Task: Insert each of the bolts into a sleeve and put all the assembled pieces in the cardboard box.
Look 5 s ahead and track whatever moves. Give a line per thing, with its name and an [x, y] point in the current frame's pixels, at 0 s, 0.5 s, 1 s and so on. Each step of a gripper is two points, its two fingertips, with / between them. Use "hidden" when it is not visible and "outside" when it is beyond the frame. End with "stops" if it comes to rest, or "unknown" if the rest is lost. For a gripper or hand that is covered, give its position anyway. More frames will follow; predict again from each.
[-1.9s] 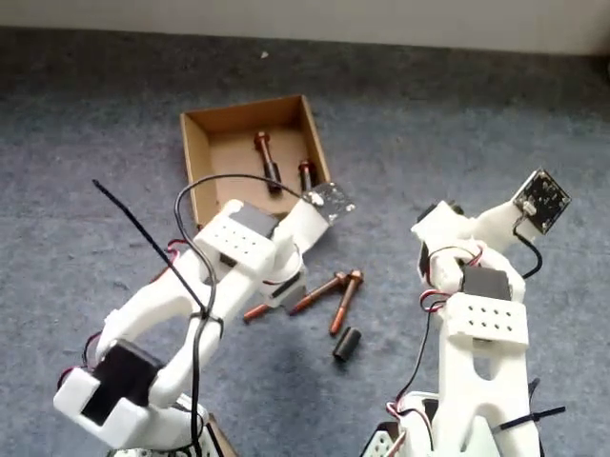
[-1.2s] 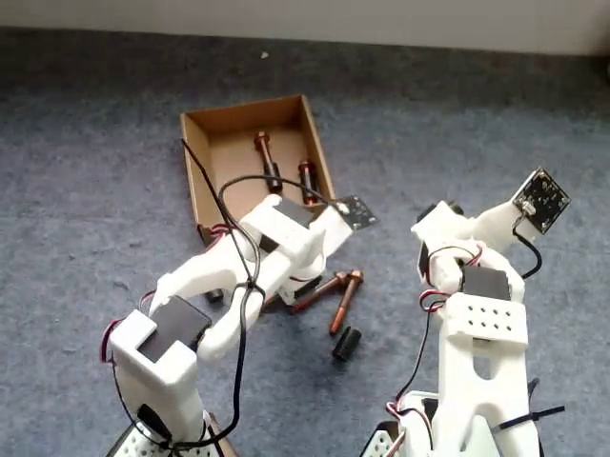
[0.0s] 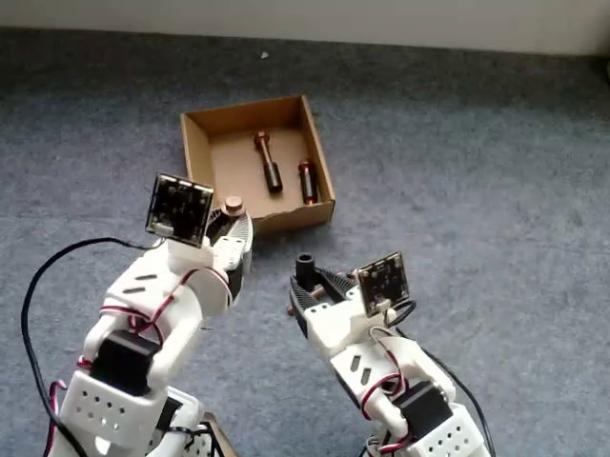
copper bolt: [239, 228] [244, 240] [249, 250] [254, 257] [261, 268] [282, 267] [313, 247] [293, 199] [290, 191] [287, 182] [286, 180]
black sleeve: [305, 270] [272, 280] [264, 283] [266, 277] [267, 278] [282, 267] [312, 247] [293, 201] hidden hidden [285, 176]
left gripper: [225, 209]/[245, 213] [226, 219]/[251, 222] [230, 227]/[257, 231] [226, 230]/[259, 237] [213, 235]/[262, 248] [171, 240]/[229, 251] [116, 267]/[165, 268] [122, 278]/[168, 281] stops
right gripper: [293, 277]/[316, 268] [261, 290]/[280, 271] [254, 296]/[269, 270] [257, 290]/[270, 262] [257, 290]/[272, 261] [268, 272]/[291, 254] [299, 251]/[323, 241] [278, 206]/[303, 195] [276, 189]/[301, 181] [274, 171]/[299, 168] [322, 261]/[355, 255]

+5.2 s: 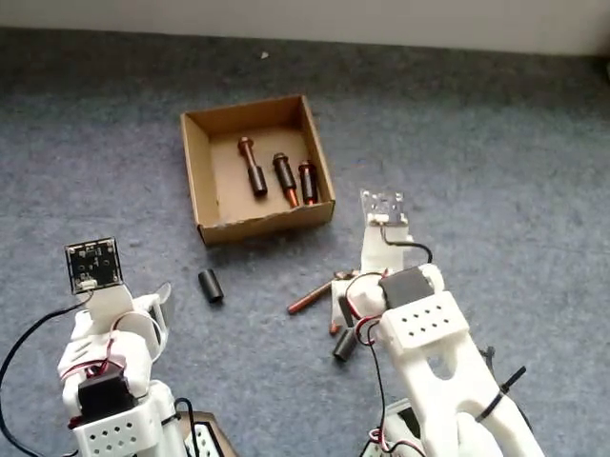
copper bolt: [286, 179] [286, 179] [282, 180] [275, 183] [264, 186] [256, 189] stops
black sleeve: [285, 176] [285, 176] [281, 177] [274, 179] [262, 184] [254, 187] [250, 189] stops
black sleeve: [346, 344] [346, 344] hidden hidden hidden hidden hidden hidden hidden hidden [474, 253]
copper bolt with black sleeve: [254, 168] [245, 169] [234, 173] [225, 176] stops
left gripper: [124, 280]/[170, 283] [124, 280]/[170, 284] [124, 281]/[170, 285] [125, 282]/[171, 286] [125, 282]/[171, 286] [125, 282]/[171, 286] [125, 282]/[171, 286] [126, 283]/[172, 287] [155, 281]/[198, 291] [221, 273]/[258, 295] [276, 270]/[306, 297]
right gripper: [341, 297]/[377, 290] [338, 337]/[372, 329] [348, 336]/[378, 329] [363, 324]/[388, 320] [378, 317]/[397, 311] [376, 313]/[395, 307] [375, 312]/[394, 306] [379, 300]/[400, 296] [400, 273]/[422, 275] [437, 255]/[458, 267] [459, 244]/[479, 262]

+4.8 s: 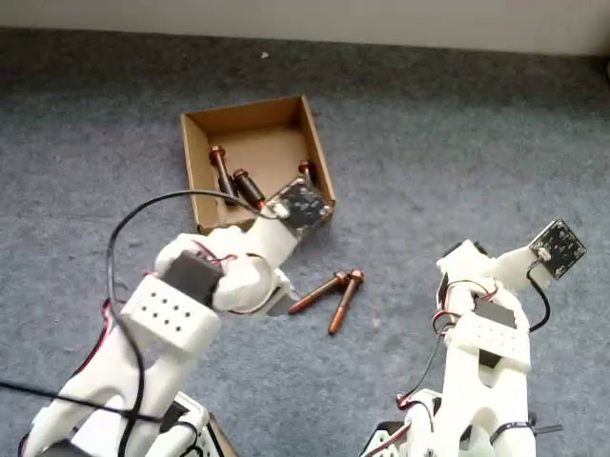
copper bolt: [318, 293] [318, 293] [311, 284] hidden hidden hidden hidden [257, 242] [260, 243] stops
black sleeve: [474, 253] [474, 253] [470, 257] [440, 252] [410, 246] [373, 248] [326, 261] [278, 274] [274, 279] [271, 285] [274, 281]
left gripper: [260, 268]/[294, 297] [300, 271]/[324, 297] [314, 271]/[323, 283] [295, 254]/[307, 264] [275, 237]/[290, 246] [260, 225]/[278, 233] [250, 222]/[272, 227] [240, 219]/[267, 222] [243, 220]/[269, 224] stops
right gripper: [459, 244]/[479, 262] [459, 244]/[479, 262] [456, 248]/[476, 266] [425, 245]/[447, 259] [394, 243]/[419, 252] [357, 249]/[383, 250] [312, 267]/[336, 256] [267, 285]/[288, 263] [264, 291]/[282, 268] [260, 298]/[275, 272] [264, 294]/[281, 268]

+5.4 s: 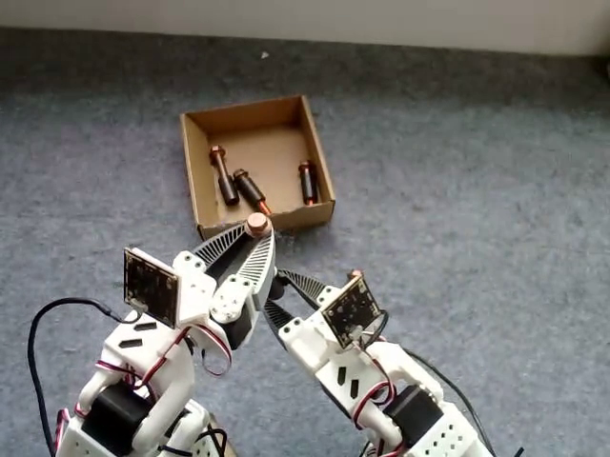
copper bolt: [264, 248] [272, 258] [287, 243] [301, 270] [318, 261] [334, 248] [330, 228] [316, 203] [295, 175] [269, 185] [264, 188]
black sleeve: [273, 283] [279, 280] [294, 268] [300, 268] [317, 258] [334, 245] [330, 225] [315, 200] [295, 171] [268, 185] [263, 188]
left gripper: [248, 224]/[273, 228] [255, 233]/[279, 239] [274, 244]/[301, 256] [259, 238]/[296, 258] [190, 232]/[229, 242] [101, 262]/[137, 265] [105, 270]/[141, 274] stops
right gripper: [263, 296]/[278, 269] [270, 293]/[285, 268] [282, 273]/[304, 254] [286, 267]/[312, 252] [302, 251]/[329, 245] [319, 237]/[347, 234] [315, 220]/[341, 217] [302, 196]/[327, 192] [284, 167]/[307, 163] [221, 255]/[247, 237] [200, 292]/[223, 271]

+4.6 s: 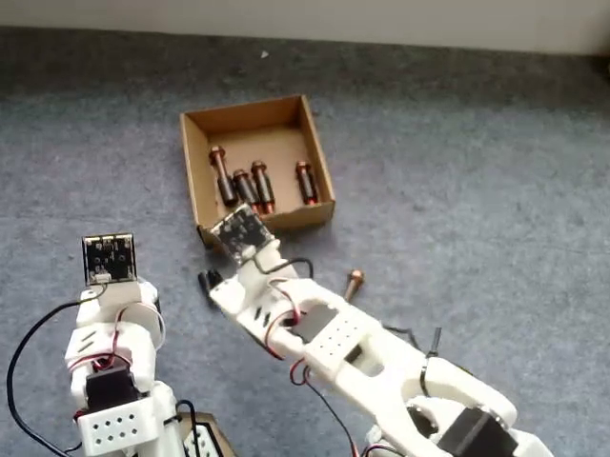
black sleeve: [211, 286] hidden hidden hidden hidden hidden [291, 330] hidden hidden [439, 218] [450, 219]
left gripper: [107, 273]/[143, 277] [107, 273]/[143, 277] [107, 273]/[143, 277] [107, 273]/[143, 277] [107, 273]/[143, 277] [107, 273]/[143, 277] [107, 273]/[143, 277] [122, 274]/[158, 279] [189, 270]/[221, 284] [255, 267]/[285, 288] [310, 268]/[337, 284]
right gripper: [209, 273]/[235, 252] [197, 297]/[220, 275] [200, 301]/[220, 280] [228, 304]/[244, 290] [257, 318]/[274, 305] [275, 335]/[291, 322] [291, 331]/[309, 318] [331, 286]/[353, 278] [378, 249]/[400, 253] [425, 212]/[447, 228] [437, 212]/[458, 229]

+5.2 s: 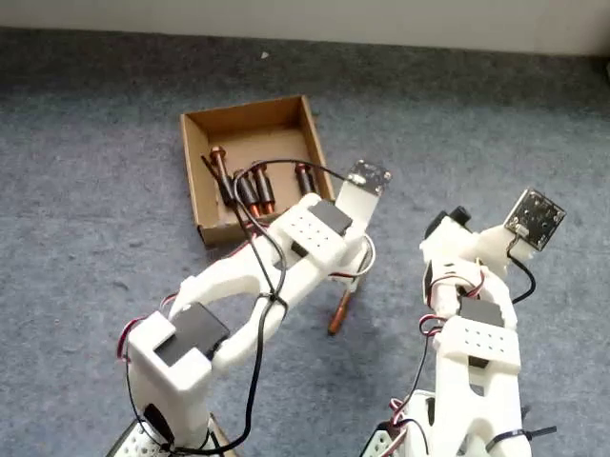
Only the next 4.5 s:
copper bolt: [346, 301] [340, 298] [300, 261] [261, 218] [260, 224] [267, 239] [267, 240] [272, 246] [276, 244] [305, 257]
black sleeve: [455, 220] [455, 220] [440, 225] [350, 256] [303, 270] [278, 277] [276, 279] [274, 284] [281, 274] [305, 261]
left gripper: [332, 268]/[357, 283] [339, 278]/[355, 288] [297, 238]/[312, 245] [249, 201]/[270, 205] [244, 208]/[268, 212] [249, 222]/[274, 226] [250, 223]/[274, 227] [256, 228]/[278, 232] [258, 242]/[296, 259] [206, 249]/[251, 263]
right gripper: [442, 212]/[462, 229] [442, 212]/[462, 229] [426, 218]/[448, 233] [337, 256]/[360, 252] [292, 278]/[312, 260] [268, 290]/[285, 264] [266, 293]/[283, 266] [263, 298]/[280, 269] [272, 285]/[291, 260] [292, 260]/[316, 248]

